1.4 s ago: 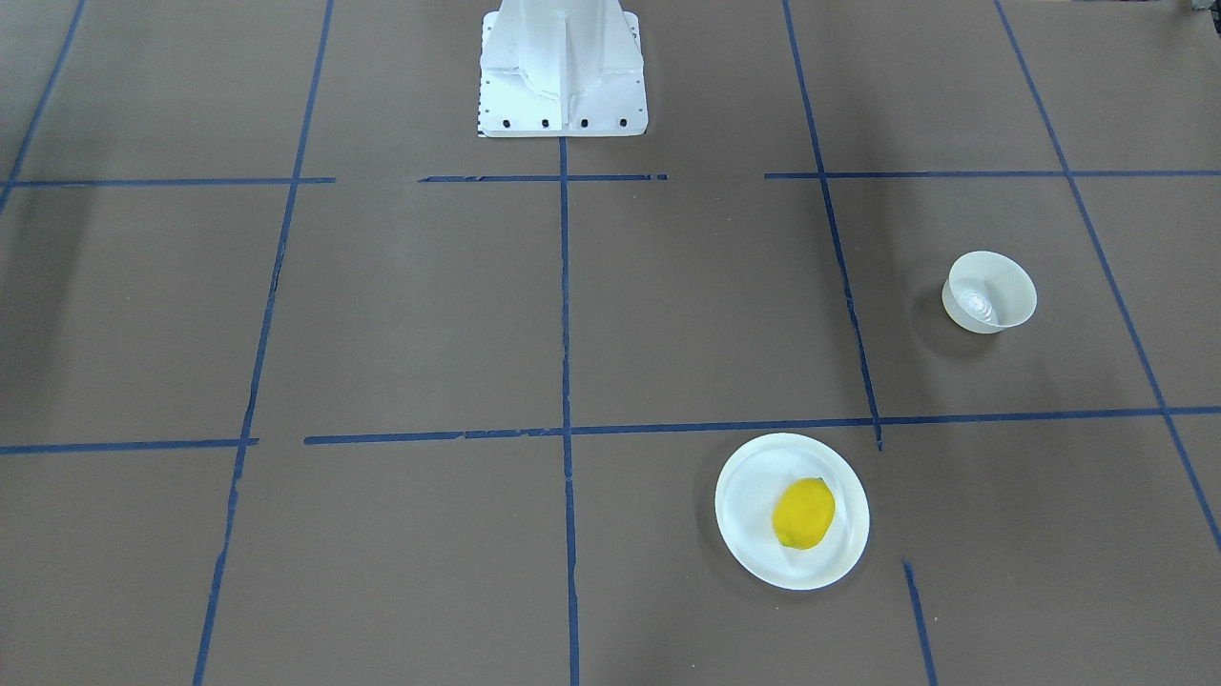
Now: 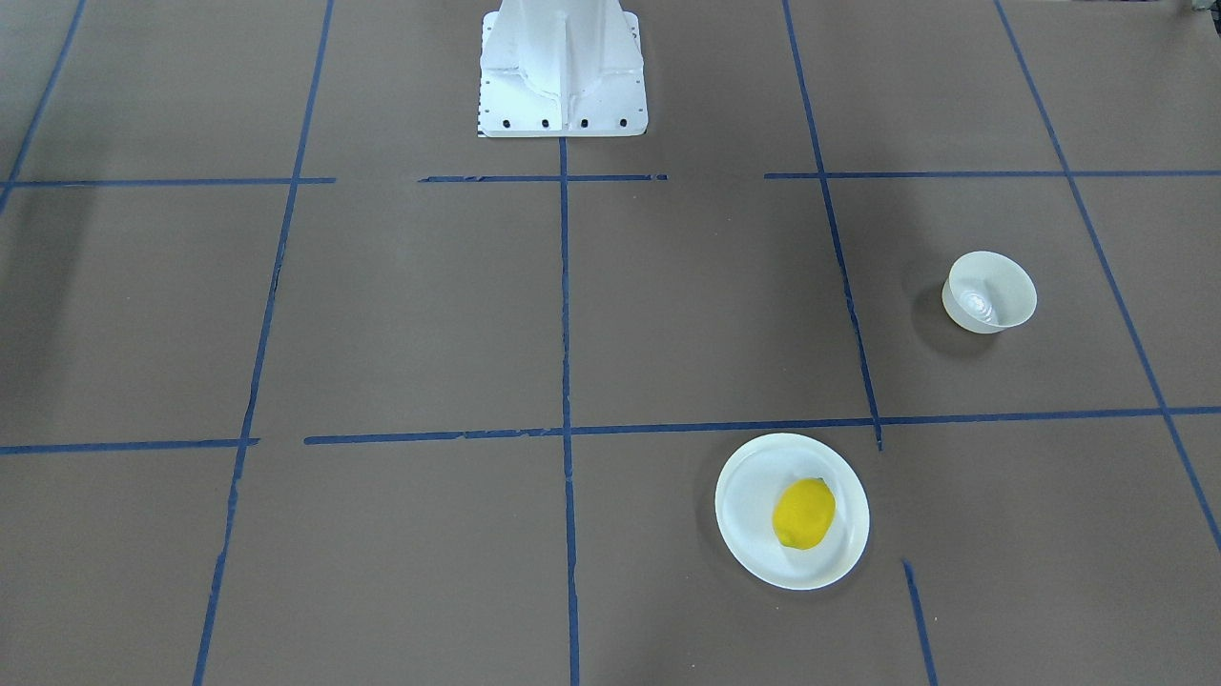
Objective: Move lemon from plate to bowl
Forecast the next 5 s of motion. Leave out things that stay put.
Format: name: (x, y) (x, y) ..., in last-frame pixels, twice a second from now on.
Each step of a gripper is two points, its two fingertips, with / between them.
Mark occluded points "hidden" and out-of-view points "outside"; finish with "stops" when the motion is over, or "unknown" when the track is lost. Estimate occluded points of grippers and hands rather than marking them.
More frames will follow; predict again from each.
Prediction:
black robot gripper: outside outside outside (874, 442)/(974, 440) (806, 477)/(905, 477) (783, 490)/(881, 490) (771, 498)/(869, 498) (760, 503)/(858, 503) (753, 504)/(848, 504) (763, 507)/(839, 507) (773, 512)/(838, 512)

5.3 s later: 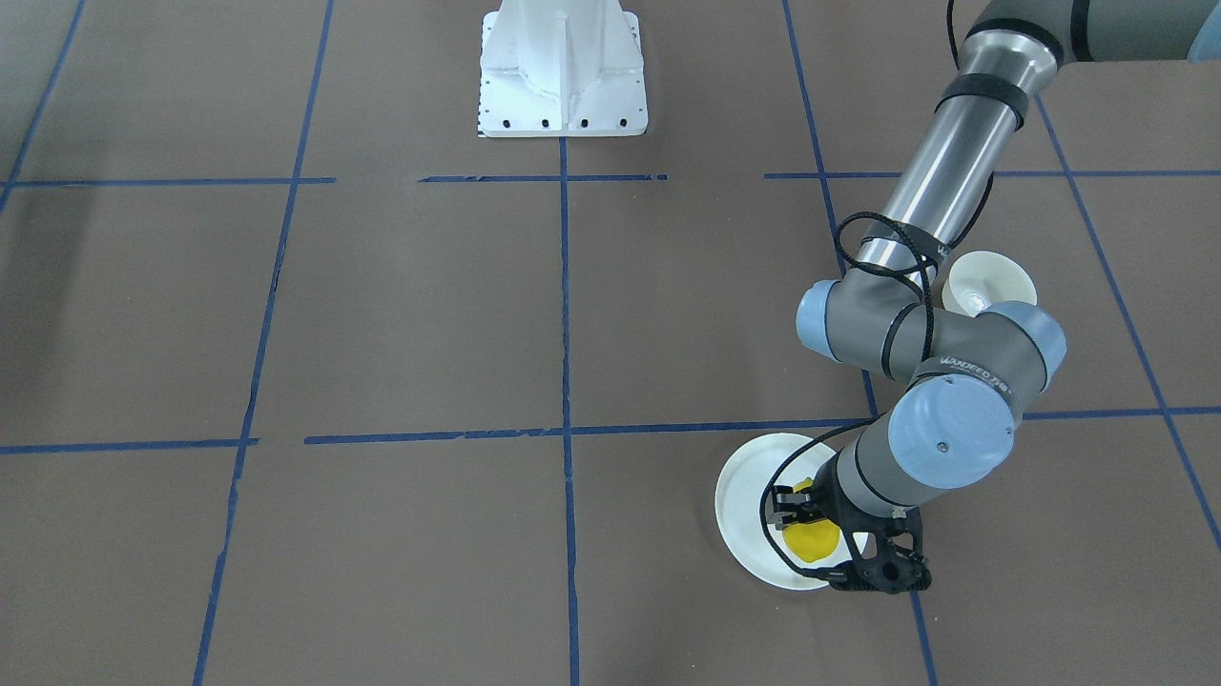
yellow lemon: (813, 524) (843, 501) (894, 444) (960, 365) (1020, 292) (1013, 292) (1005, 293) (1000, 293) stops
black robot gripper: (778, 516)/(845, 516) (808, 493)/(875, 492) (860, 438)/(926, 435) (927, 360)/(990, 355) (988, 287)/(1049, 282) (981, 283)/(1045, 281) (974, 279)/(1041, 279) (969, 275)/(1039, 278) (967, 272)/(1042, 276) outside outside

